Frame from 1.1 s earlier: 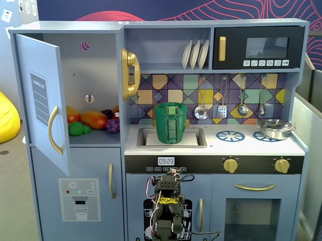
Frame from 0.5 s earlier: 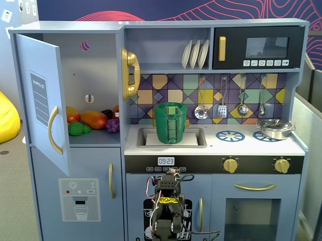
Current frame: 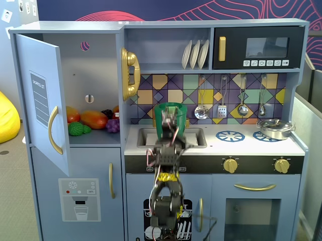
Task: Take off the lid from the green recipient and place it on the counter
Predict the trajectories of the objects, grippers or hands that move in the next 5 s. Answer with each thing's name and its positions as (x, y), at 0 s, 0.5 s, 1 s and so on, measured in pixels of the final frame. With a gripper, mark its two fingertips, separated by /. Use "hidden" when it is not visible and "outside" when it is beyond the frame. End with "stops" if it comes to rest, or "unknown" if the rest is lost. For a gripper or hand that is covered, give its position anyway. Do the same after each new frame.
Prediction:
green lid: (171, 108) (171, 108) (171, 108) (171, 108) (177, 103) (201, 102) (222, 115) (223, 124) (224, 133) (225, 138) (225, 138)
black robot gripper: (167, 135)/(176, 135) (167, 116)/(180, 116) (168, 110)/(180, 110) (168, 109)/(177, 109) (173, 105)/(181, 105) (194, 104)/(202, 104) (211, 116)/(219, 115) (205, 121)/(214, 120) (199, 126)/(208, 125) (185, 146)/(194, 146) (170, 171)/(177, 171)

